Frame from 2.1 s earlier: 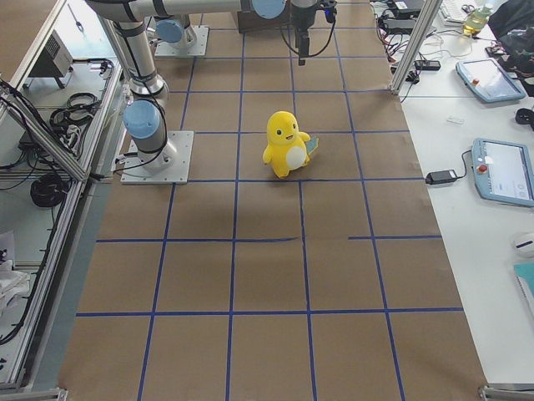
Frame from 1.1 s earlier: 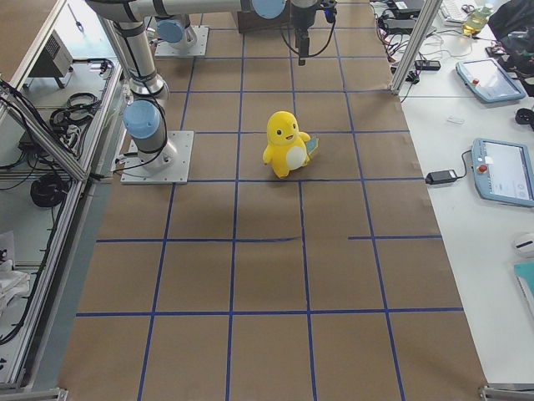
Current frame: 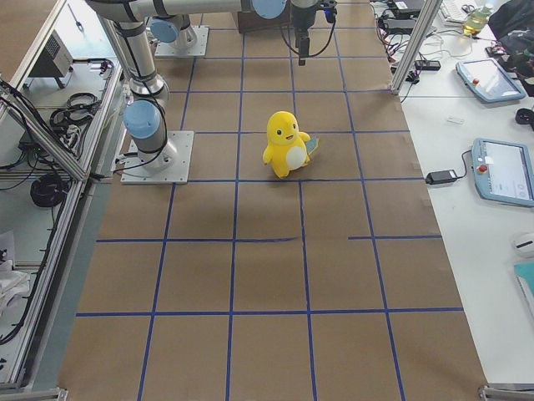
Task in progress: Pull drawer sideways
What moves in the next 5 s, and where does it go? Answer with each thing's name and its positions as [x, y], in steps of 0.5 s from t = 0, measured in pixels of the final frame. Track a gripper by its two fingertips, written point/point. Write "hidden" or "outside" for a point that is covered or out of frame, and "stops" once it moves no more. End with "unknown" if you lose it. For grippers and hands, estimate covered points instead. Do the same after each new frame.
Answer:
robot's left gripper: outside outside outside/[282, 3] outside/[281, 10] outside/[278, 11] outside/[278, 10] outside/[277, 9] outside/[275, 9] outside/[274, 5] stops

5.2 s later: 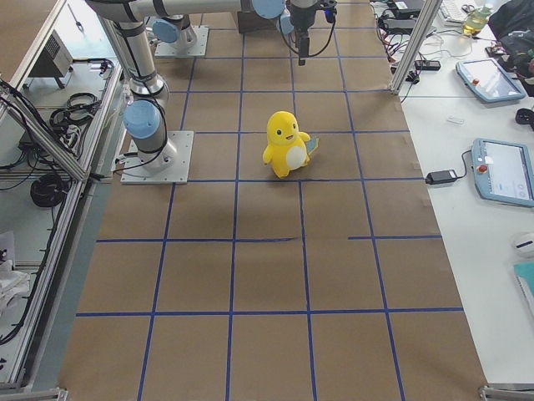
robot's left gripper: outside/[275, 3] outside/[275, 2] outside/[275, 2] outside/[275, 1] outside/[276, 0] outside/[276, 1] outside/[277, 1] outside/[277, 2] outside/[277, 4] [278, 3]/[277, 8] [278, 5]/[277, 10]

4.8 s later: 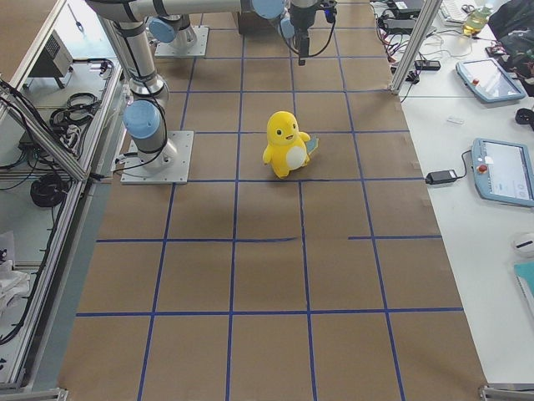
robot's left gripper: [278, 5]/[277, 9] [278, 5]/[277, 10] [279, 4]/[278, 9] [280, 5]/[280, 10] [281, 7]/[280, 11] [281, 8]/[280, 13] [282, 4]/[280, 17] outside/[281, 18] outside/[287, 12] outside outside

